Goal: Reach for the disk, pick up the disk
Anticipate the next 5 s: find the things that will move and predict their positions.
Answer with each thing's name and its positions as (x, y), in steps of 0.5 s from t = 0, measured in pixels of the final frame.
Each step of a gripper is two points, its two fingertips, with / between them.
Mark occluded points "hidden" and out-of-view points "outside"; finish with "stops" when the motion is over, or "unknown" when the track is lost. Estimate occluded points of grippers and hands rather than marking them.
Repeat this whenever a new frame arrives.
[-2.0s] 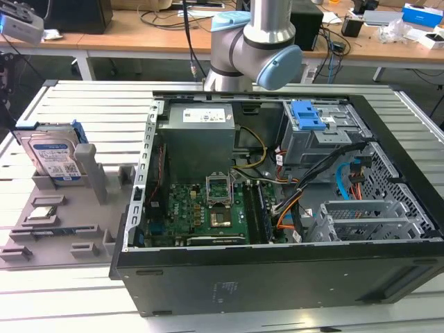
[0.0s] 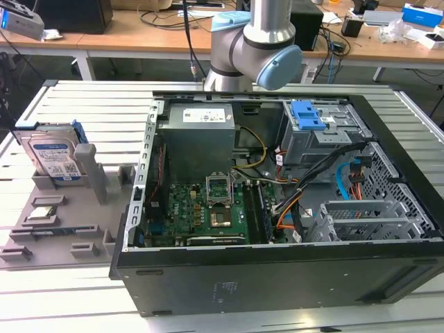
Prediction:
black robot gripper: (12, 130)/(16, 126) (4, 138)/(18, 121) (1, 143)/(20, 117) (0, 145)/(21, 114) (1, 139)/(23, 110) (3, 135)/(25, 108) (7, 132)/(27, 107) (10, 129)/(29, 105) (13, 126)/(31, 104) (20, 128)/(34, 108) (24, 130)/(35, 111)

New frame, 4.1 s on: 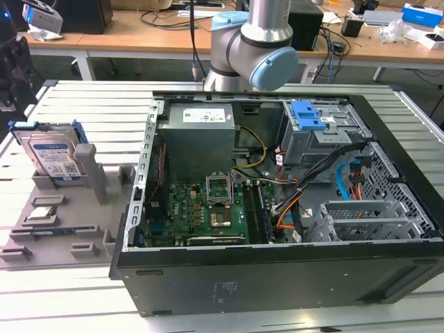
black robot gripper: (14, 125)/(31, 103) (21, 129)/(34, 109) (24, 130)/(35, 111) (24, 132)/(35, 113) (32, 140)/(42, 122) (36, 145)/(45, 127) (37, 147)/(46, 130) (39, 150)/(47, 133) (41, 152)/(47, 136) (42, 153)/(48, 139) (43, 152)/(48, 140)

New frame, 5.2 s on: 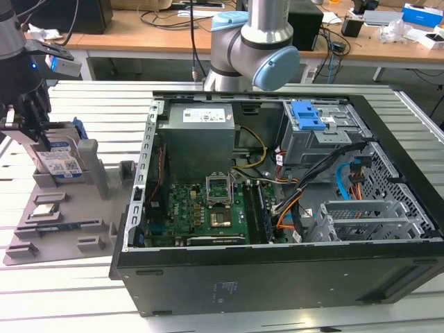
hard disk in blue caddy: (56, 151) (56, 151) (56, 151) (56, 151) (55, 149) (52, 144) (48, 140) (44, 137) (42, 133) (40, 129) (37, 124)
black robot gripper: (43, 151)/(48, 140) (43, 151)/(48, 140) (43, 151)/(48, 140) (42, 150)/(47, 139) (41, 148)/(46, 137) (39, 142)/(43, 132) (36, 138)/(41, 127) (33, 133)/(38, 123) (31, 128)/(36, 118) (28, 123)/(33, 113) (25, 118)/(31, 108)

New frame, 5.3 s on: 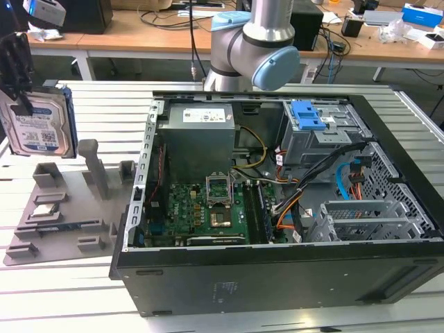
hard disk in blue caddy: (36, 121) (33, 113) (30, 107) (26, 98) (23, 89) (18, 78) (14, 67) (10, 60) (5, 49) (2, 39) (0, 28)
black robot gripper: (24, 115)/(29, 105) (19, 106)/(25, 96) (15, 99)/(21, 89) (11, 90)/(17, 81) (5, 80)/(12, 71) (2, 74)/(8, 65) outside outside outside outside outside

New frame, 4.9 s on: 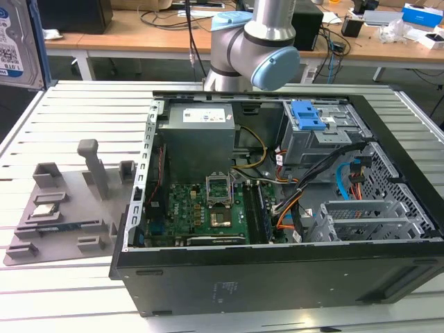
hard disk in blue caddy: (0, 30) (0, 19) (0, 6) (0, 2) (0, 0) (0, 0) (0, 0) (0, 0) (0, 0) (5, 0) (27, 0)

